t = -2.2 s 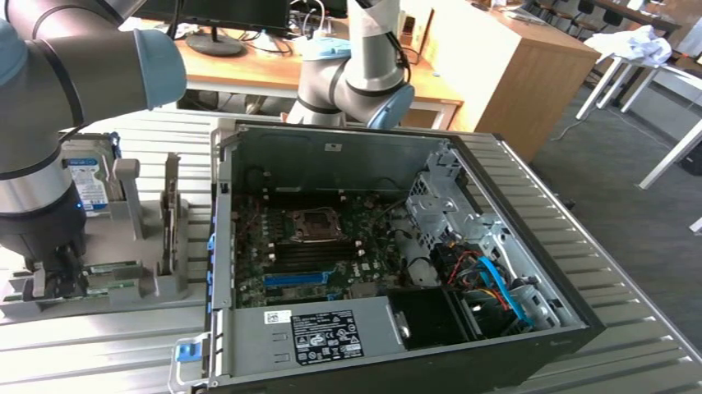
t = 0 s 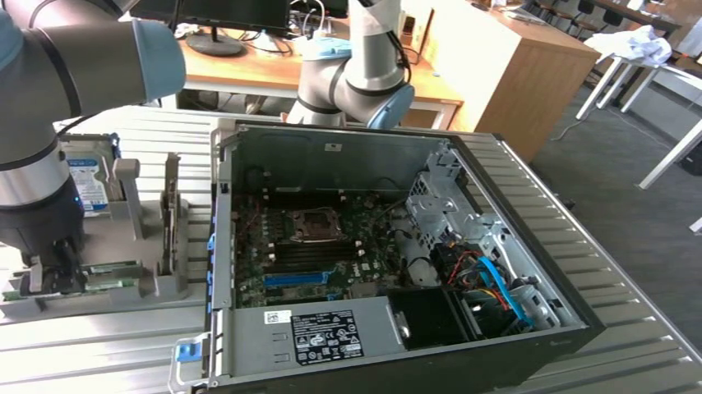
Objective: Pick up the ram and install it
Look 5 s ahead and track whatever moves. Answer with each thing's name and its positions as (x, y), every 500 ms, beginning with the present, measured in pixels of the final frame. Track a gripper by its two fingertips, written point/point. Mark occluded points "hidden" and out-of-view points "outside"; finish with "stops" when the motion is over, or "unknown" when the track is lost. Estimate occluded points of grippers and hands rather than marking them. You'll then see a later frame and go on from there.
green RAM stick: (68, 290) (67, 288) (67, 286) (66, 285) (65, 283) (64, 280) (63, 278) (63, 276) stops
black robot gripper: (68, 292)/(69, 287) (67, 290)/(68, 285) (67, 288)/(68, 283) (66, 286)/(67, 280) (65, 284)/(66, 278) (64, 281)/(65, 276) (63, 279)/(64, 274) (63, 277)/(64, 271) stops

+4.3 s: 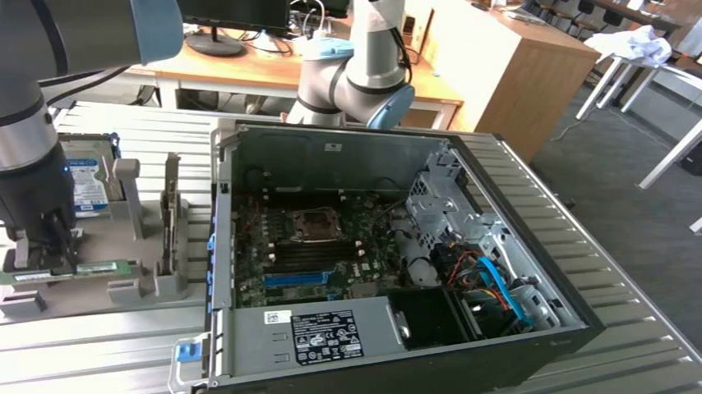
green RAM stick: (61, 274) (61, 272) (60, 271) (60, 269) (60, 268) (58, 266) (57, 264) (56, 261) (56, 259) stops
black robot gripper: (61, 275)/(63, 269) (61, 273)/(62, 268) (60, 272)/(62, 266) (59, 270)/(60, 265) (58, 269)/(60, 263) (57, 267)/(59, 261) (56, 265)/(58, 259) (55, 262)/(58, 257) (55, 260)/(57, 255) stops

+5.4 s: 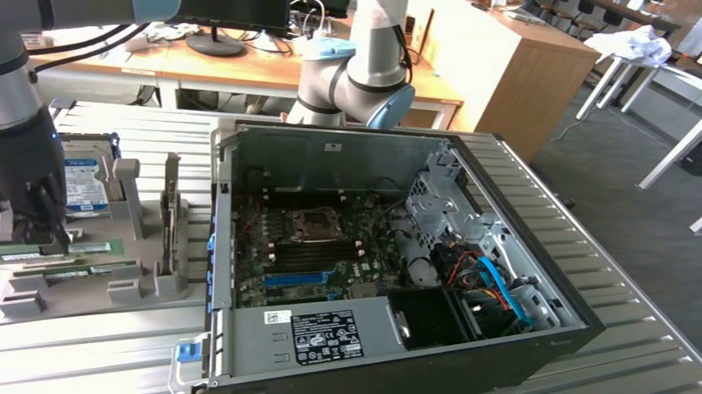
green RAM stick: (53, 252) (52, 249) (51, 246) (50, 244) (49, 241) (48, 239) (47, 236) (46, 233) (45, 231) (44, 227) (43, 224)
black robot gripper: (52, 254)/(54, 248) (50, 251)/(53, 246) (49, 248)/(51, 243) (48, 246)/(50, 240) (47, 243)/(49, 238) (46, 241)/(48, 235) (45, 238)/(47, 233) (43, 235)/(45, 229) (42, 232)/(44, 226) (40, 229)/(42, 223) (39, 226)/(42, 221)

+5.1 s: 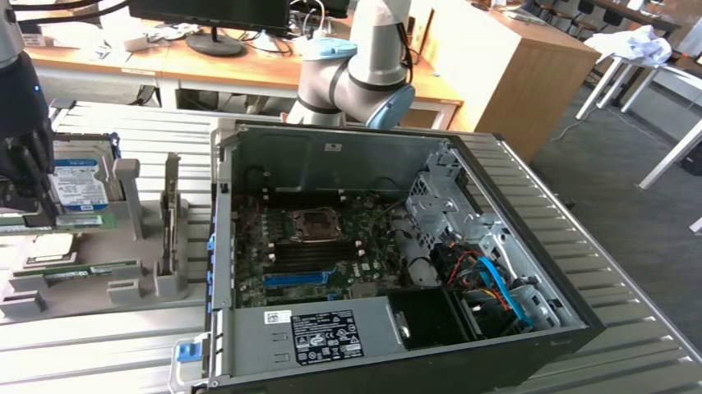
green RAM stick: (43, 223) (41, 220) (40, 217) (38, 214) (38, 211) (37, 208) (35, 205) (35, 202) (34, 200) stops
black robot gripper: (38, 225)/(42, 220) (37, 222)/(41, 217) (36, 220)/(40, 214) (35, 217)/(38, 211) (34, 213)/(37, 207) (31, 209)/(35, 204) (30, 206)/(33, 201) (29, 203)/(32, 198) (27, 200)/(30, 195) (26, 197)/(29, 193) (25, 195)/(28, 190)

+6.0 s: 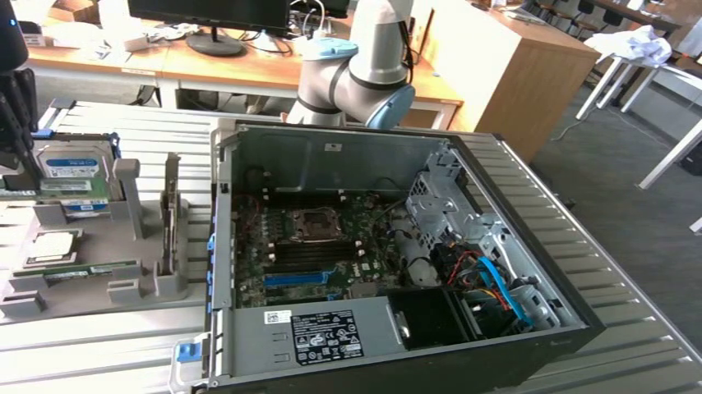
green RAM stick: (30, 189) (29, 188) (28, 186) (27, 184) (27, 183) (26, 181) (25, 180) stops
black robot gripper: (23, 189)/(26, 185) (22, 188)/(26, 183) (22, 186)/(25, 181) (21, 184)/(24, 180) (20, 183)/(24, 178) (19, 181)/(23, 177) (19, 180)/(22, 175) stops

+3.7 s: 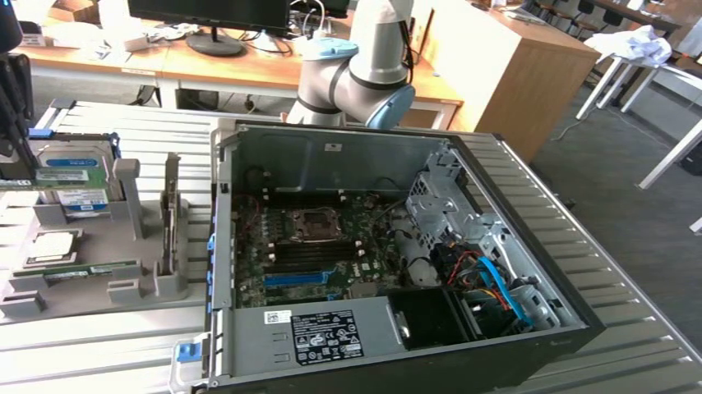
green RAM stick: (25, 178) (24, 177) (24, 176) (24, 175) (26, 175) (30, 175) (38, 175) (44, 175) (50, 175) (53, 175) (56, 175)
black robot gripper: (19, 178)/(22, 174) (18, 177)/(21, 172) (18, 176)/(21, 171) (18, 175)/(21, 171) (20, 175)/(23, 171) (25, 175)/(28, 171) (33, 175)/(36, 171) (40, 175)/(44, 171) (47, 175)/(50, 171) (51, 175)/(54, 171) (54, 175)/(58, 171)

